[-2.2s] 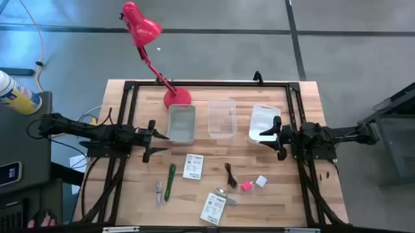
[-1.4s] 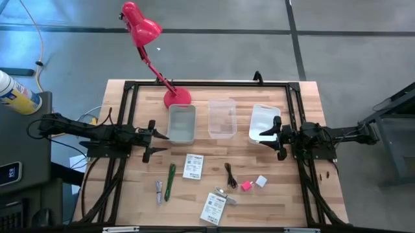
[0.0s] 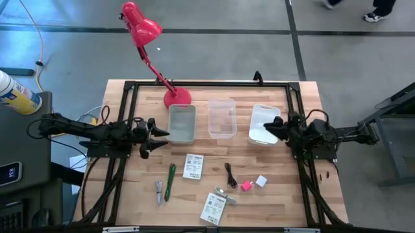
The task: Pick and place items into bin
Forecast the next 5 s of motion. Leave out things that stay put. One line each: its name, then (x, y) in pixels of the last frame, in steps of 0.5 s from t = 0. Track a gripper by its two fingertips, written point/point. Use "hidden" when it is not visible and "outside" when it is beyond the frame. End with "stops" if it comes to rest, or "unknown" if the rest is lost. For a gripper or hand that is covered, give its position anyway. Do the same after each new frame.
robot's left gripper: (170, 135)/(169, 142) (169, 144)/(166, 149) (168, 150)/(164, 155) (165, 174)/(159, 181) (158, 195)/(153, 199) (162, 186)/(155, 190) (163, 184)/(154, 189) (161, 186)/(155, 190) (156, 190)/(156, 190) (155, 181)/(155, 181) (171, 144)/(171, 144)
robot's right gripper: (265, 127)/(263, 124) (270, 131)/(266, 130) (282, 139)/(277, 135) (260, 151)/(259, 146) (254, 145)/(253, 139) (258, 146)/(257, 140) (259, 140)/(259, 135) stops

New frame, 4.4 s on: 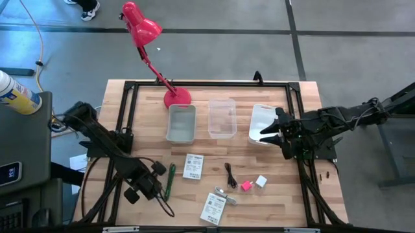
small gray cable bundle: (157, 189) hidden hidden hidden hidden hidden hidden hidden hidden (184, 122) (184, 122)
robot's left gripper: (153, 186)/(152, 186) (169, 151)/(169, 151) (176, 122)/(176, 122) (182, 117)/(182, 118) (179, 116)/(180, 118) (183, 114)/(185, 121) (183, 127)/(180, 134) (172, 147)/(172, 154) (167, 162)/(170, 170) (167, 177)/(171, 183) (171, 175)/(177, 181)

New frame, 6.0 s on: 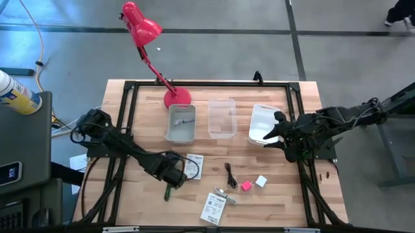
robot's left gripper: (167, 166)/(176, 173) (167, 171)/(176, 177) (168, 174)/(174, 180) (169, 176)/(175, 182) (169, 175)/(175, 181) (170, 175)/(174, 179) (170, 176)/(173, 179) (170, 176)/(173, 179) (170, 174)/(173, 177) (168, 172)/(172, 176) (168, 172)/(176, 181)

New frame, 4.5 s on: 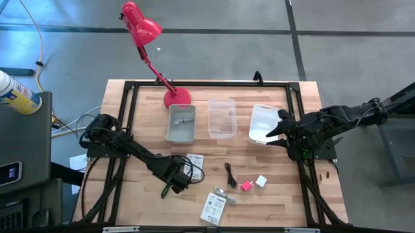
green cable bundle: (170, 182) (170, 182) (171, 183) (171, 182) (172, 179) (172, 175) (175, 159) (182, 124) (182, 120) (182, 122) (183, 125)
robot's left gripper: (168, 172)/(172, 176) (168, 172)/(176, 181) (172, 176)/(176, 181) (174, 177)/(174, 178) (174, 177)/(174, 177) (175, 177)/(175, 178) (182, 157)/(183, 157) (185, 120)/(186, 120) (186, 112)/(186, 113) (183, 121)/(184, 121) (183, 120)/(185, 121)

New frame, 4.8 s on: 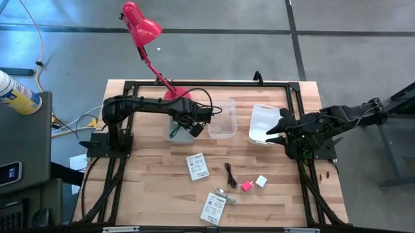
robot's left gripper: (183, 121)/(184, 121) (182, 118)/(186, 123) (196, 120)/(196, 127) (192, 122)/(187, 127) (169, 108)/(168, 115) (182, 126)/(179, 134) (182, 126)/(179, 132) (168, 113)/(166, 120) (162, 109)/(160, 116) stops
robot's right gripper: (266, 141)/(265, 135) (266, 141)/(265, 135) (264, 141)/(264, 135) (248, 146)/(249, 142) (243, 151)/(245, 147) (247, 159)/(249, 154) (238, 170)/(241, 166) (228, 173)/(234, 168) (231, 178)/(236, 174) (224, 181)/(227, 177) (214, 177)/(216, 174)

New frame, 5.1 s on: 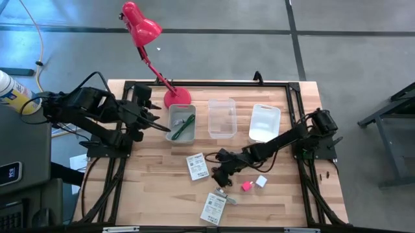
black cable bundle: (222, 177) (222, 177) (222, 177) (222, 177) (222, 177) (222, 177) (222, 177) (222, 174) (220, 161) (217, 148) (215, 137)
robot's left gripper: (162, 109)/(160, 117) (185, 136)/(182, 143) (205, 155)/(201, 162) (219, 165)/(215, 171) (224, 170)/(220, 176) (222, 171)/(219, 176) (222, 173)/(218, 178) (220, 174)/(218, 177) (224, 170)/(223, 171) (223, 153)/(223, 153) (208, 128)/(208, 128)
robot's right gripper: (211, 176)/(214, 172) (225, 162)/(226, 156) (254, 151)/(255, 145) (259, 153)/(260, 147) (259, 160)/(260, 153) stops

